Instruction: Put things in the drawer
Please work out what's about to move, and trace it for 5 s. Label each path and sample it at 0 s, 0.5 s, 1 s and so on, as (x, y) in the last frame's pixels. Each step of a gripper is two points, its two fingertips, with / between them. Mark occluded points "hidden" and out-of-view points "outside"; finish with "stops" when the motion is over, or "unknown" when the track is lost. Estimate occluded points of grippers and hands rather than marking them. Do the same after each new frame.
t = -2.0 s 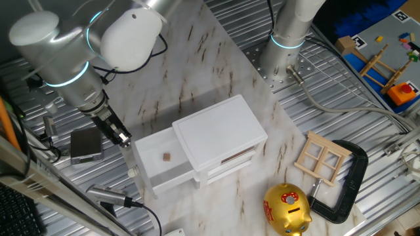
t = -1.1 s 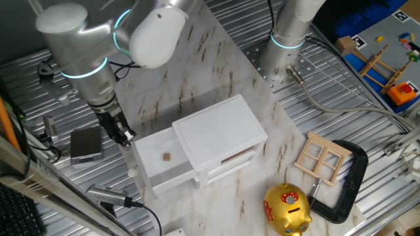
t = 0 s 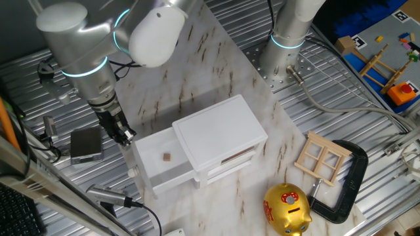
white plastic drawer: (175, 157) (175, 157) (175, 157) (175, 157) (175, 156) (180, 154) (184, 152) (188, 150) (194, 148) (200, 146) (204, 144)
gripper: (127, 148)/(127, 148) (126, 146)/(126, 146) (125, 150)/(125, 150) (126, 153)/(126, 153) (131, 153)/(131, 153) (136, 150)/(136, 150) (140, 147)/(140, 147) (145, 144)/(145, 144) (150, 143)/(150, 143) (155, 140)/(155, 140) (158, 138)/(158, 138)

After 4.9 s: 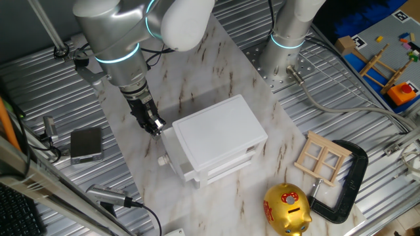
white plastic drawer: (204, 144) (204, 144) (205, 144) (205, 144) (205, 144) (205, 144) (205, 144) (205, 144) (205, 144) (209, 142) (212, 141)
gripper: (157, 139)/(157, 139) (158, 138)/(158, 138) (158, 138)/(158, 138) (158, 138)/(158, 138) (158, 138)/(158, 138) (158, 137)/(158, 137) (157, 137)/(157, 137) (156, 139)/(156, 139) (159, 138)/(159, 138) (163, 137)/(163, 137) (166, 135)/(166, 135)

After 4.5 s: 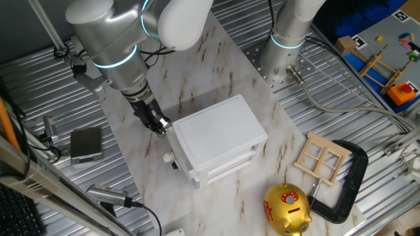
gripper: (163, 136)/(163, 136) (166, 135)/(166, 135) (169, 134)/(169, 134) (170, 134)/(170, 134) (169, 133)/(169, 133) (165, 129)/(165, 129) (163, 122)/(163, 122) (165, 118)/(165, 118) (165, 118)/(165, 118) (161, 112)/(161, 112) (154, 102)/(154, 102)

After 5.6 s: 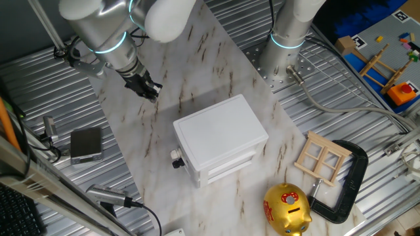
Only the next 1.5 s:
gripper: (154, 102)/(154, 102) (153, 100)/(153, 100) (149, 91)/(149, 91) (148, 88)/(148, 88)

